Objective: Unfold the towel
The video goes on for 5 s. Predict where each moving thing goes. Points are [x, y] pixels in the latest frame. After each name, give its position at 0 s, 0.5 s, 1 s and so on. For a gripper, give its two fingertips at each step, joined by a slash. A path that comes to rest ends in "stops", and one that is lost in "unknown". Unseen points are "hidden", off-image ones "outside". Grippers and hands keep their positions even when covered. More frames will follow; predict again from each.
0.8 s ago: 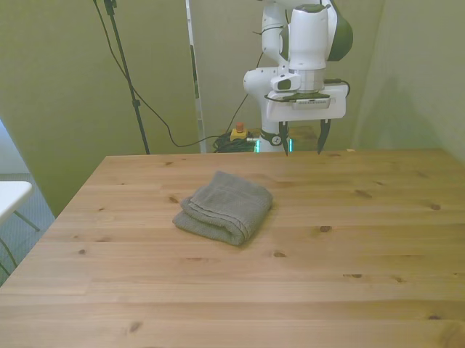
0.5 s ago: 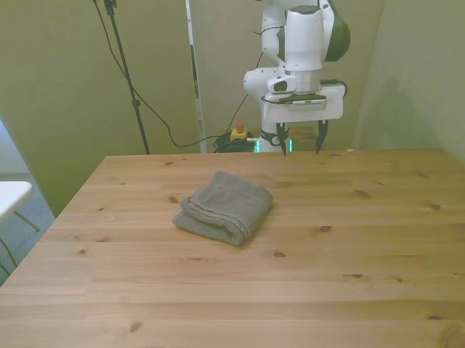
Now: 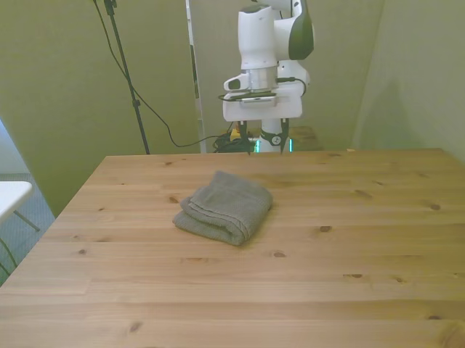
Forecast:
gripper: [249, 151]/[278, 150] [219, 162]/[246, 160] [207, 168]/[232, 163] [203, 173]/[227, 164] [211, 183]/[235, 172] [220, 188]/[244, 177] [220, 188]/[244, 177] [222, 188]/[241, 179] [228, 186]/[235, 182] [227, 179]/[227, 179] [227, 172]/[227, 172]

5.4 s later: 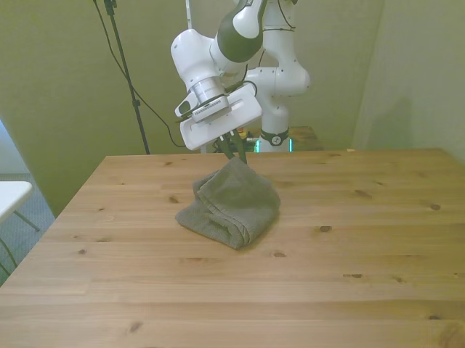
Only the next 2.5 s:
gray towel: [232, 205] [239, 212] [246, 218] [253, 223] [269, 233] [278, 238]
gripper: [242, 169]/[242, 169] [265, 170]/[265, 170] [288, 187]/[288, 187] [312, 200]/[312, 200] [314, 205]/[315, 205] [316, 203]/[329, 197]

